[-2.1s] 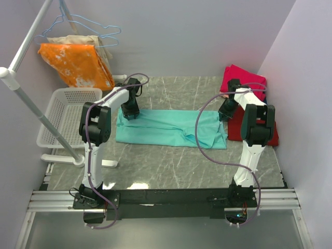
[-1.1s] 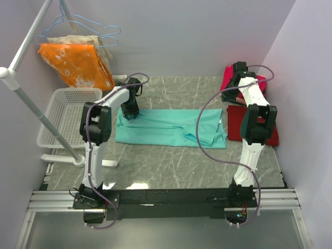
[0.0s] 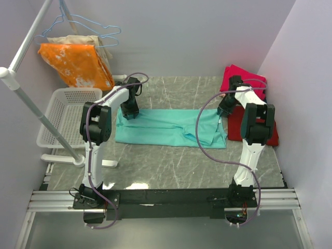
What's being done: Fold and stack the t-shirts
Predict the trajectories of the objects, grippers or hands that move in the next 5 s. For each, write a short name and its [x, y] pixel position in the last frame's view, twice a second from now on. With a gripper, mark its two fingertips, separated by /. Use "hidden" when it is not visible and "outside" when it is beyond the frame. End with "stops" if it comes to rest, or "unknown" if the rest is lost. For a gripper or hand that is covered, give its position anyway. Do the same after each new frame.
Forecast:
robot's left gripper: [128, 119]/[134, 118] [128, 119]/[134, 118] [128, 119]/[133, 118] [128, 119]/[133, 118] [127, 118]/[133, 117] [127, 116]/[133, 115] [143, 112]/[149, 112] [158, 115]/[164, 115] [163, 118]/[169, 119] stops
robot's right gripper: [219, 114]/[220, 115] [219, 116]/[219, 116] [220, 106]/[220, 106] [219, 101]/[223, 104] [216, 111]/[223, 115] [202, 120]/[207, 122] [201, 123]/[208, 125] [213, 126]/[219, 129] [216, 127]/[216, 127] [216, 120]/[216, 120] [217, 121]/[217, 121]

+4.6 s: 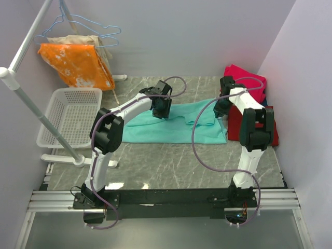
robot's left gripper: [162, 118]/[168, 119] [162, 118]/[167, 119] [162, 119]/[167, 120] [157, 118]/[162, 119] [138, 122]/[144, 122] [130, 122]/[136, 121] [123, 126]/[128, 125] [113, 130]/[119, 129] [114, 121]/[120, 120] [119, 123]/[124, 121] [119, 122]/[125, 120]
robot's right gripper: [217, 117]/[217, 117] [217, 120]/[217, 120] [215, 113]/[215, 113] [215, 113]/[215, 113] [216, 106]/[219, 108] [195, 108]/[198, 109] [188, 114]/[190, 115] [190, 117]/[192, 118] [194, 110]/[197, 111] [194, 125]/[194, 125] [193, 120]/[193, 120]

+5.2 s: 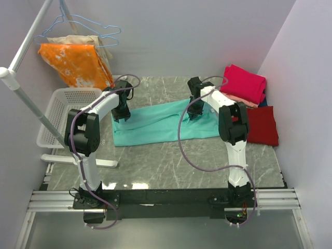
robot's right gripper: [191, 119]/[191, 119] [186, 119]/[186, 119] [179, 119]/[179, 119] [180, 119]/[180, 119] [185, 105]/[185, 105] [193, 119]/[193, 119] [199, 125]/[199, 125] [193, 119]/[194, 120] [184, 111]/[186, 111] [183, 114]/[185, 114] [182, 118]/[184, 118]

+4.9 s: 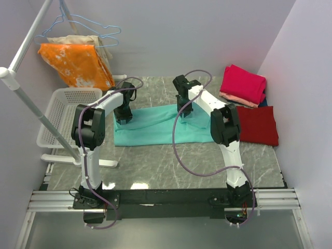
robot's left gripper: [121, 124]/[126, 123] [121, 124]/[127, 123] [121, 124]/[127, 123] [121, 123]/[126, 122] [121, 123]/[126, 122] [121, 123]/[126, 122] [120, 123]/[126, 122] [119, 126]/[125, 124] [120, 132]/[125, 131] [139, 127]/[145, 127] [126, 118]/[136, 117]
robot's right gripper: [182, 117]/[184, 117] [179, 119]/[182, 119] [181, 121]/[181, 121] [185, 121]/[185, 121] [184, 132]/[184, 132] [182, 126]/[186, 126] [203, 118]/[205, 119] [202, 113]/[205, 113] [202, 105]/[204, 105] [207, 73]/[209, 74] [203, 97]/[206, 98]

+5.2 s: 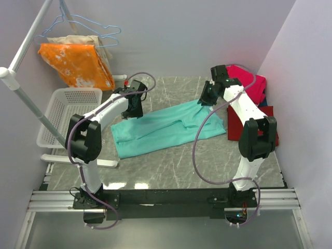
teal t-shirt: [169, 128] [169, 128] [169, 127] [169, 125] [166, 122] [151, 115] [150, 117] [150, 117] [149, 117] [153, 123] [157, 130]
robot's left gripper: [128, 118]/[137, 118] [154, 108]/[165, 110] [173, 115]/[183, 122] [180, 115]/[190, 123] [173, 106]/[186, 112] [150, 96]/[163, 97] [144, 78]/[160, 78] [120, 90]/[135, 89] [116, 90]/[131, 87] [118, 91]/[134, 88] [120, 92]/[135, 90]
robot's right gripper: [199, 103]/[201, 104] [204, 111]/[208, 113] [214, 107]/[218, 110] [224, 107]/[228, 110] [224, 107]/[227, 110] [220, 109]/[223, 111] [179, 123]/[182, 124] [145, 132]/[148, 131] [139, 148]/[142, 147] [146, 154]/[148, 153] [164, 165]/[166, 164]

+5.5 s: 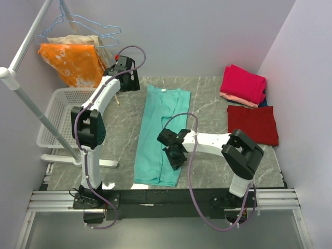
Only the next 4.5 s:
robot's left gripper: [120, 92]/[135, 90] [116, 105]/[133, 103] [115, 139]/[132, 135] [126, 157]/[140, 155] [135, 172]/[147, 170] [133, 184]/[143, 182] [137, 183]/[147, 180] [136, 179]/[146, 176] [136, 180]/[147, 177] [137, 184]/[144, 182]
robot's right gripper: [176, 171]/[177, 170] [179, 168]/[181, 167] [175, 150]/[179, 151] [178, 154]/[181, 155] [178, 161]/[183, 162] [182, 170]/[187, 171] [179, 174]/[184, 175] [178, 178]/[183, 179] [178, 180]/[183, 180] [177, 182]/[184, 182]

